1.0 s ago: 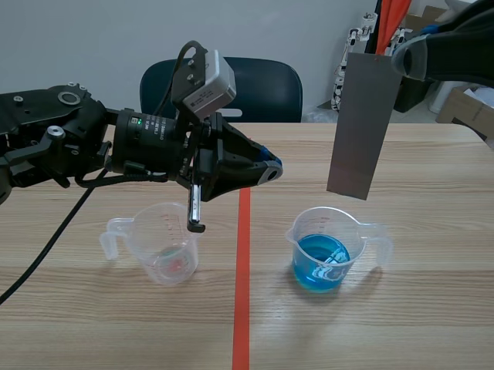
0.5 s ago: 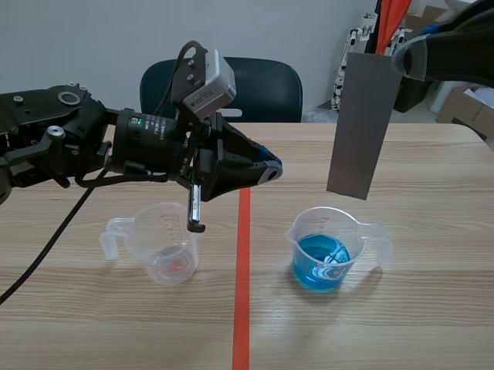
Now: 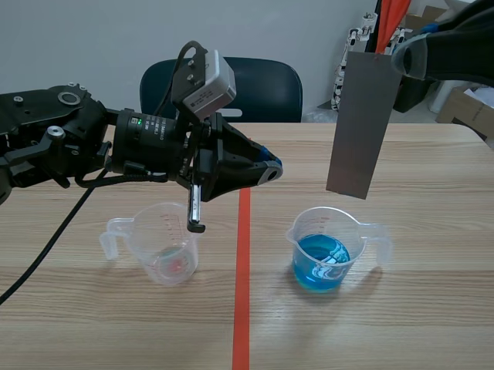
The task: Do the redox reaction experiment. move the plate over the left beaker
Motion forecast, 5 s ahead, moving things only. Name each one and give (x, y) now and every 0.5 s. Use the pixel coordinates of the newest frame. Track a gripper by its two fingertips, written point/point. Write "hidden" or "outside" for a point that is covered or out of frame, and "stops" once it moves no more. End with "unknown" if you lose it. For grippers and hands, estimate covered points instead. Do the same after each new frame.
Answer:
gray metal plate with red ribbon: (360, 123) (360, 118) (360, 114) (333, 133) (260, 115) (170, 116) (115, 125) (113, 138) stops
robot's left gripper: (276, 171)/(276, 171) (266, 169)/(266, 169) (91, 160)/(91, 160) (1, 201)/(1, 201) outside (32, 288)/(32, 288) (55, 302)/(55, 302) (41, 335)/(41, 335) outside/(61, 341) stops
robot's right gripper: (407, 51)/(408, 51) (407, 52)/(408, 51) (408, 51)/(408, 51) (367, 70)/(367, 69) (295, 45)/(295, 45) (179, 47)/(180, 47) (117, 54)/(117, 53) (108, 69)/(109, 69) stops

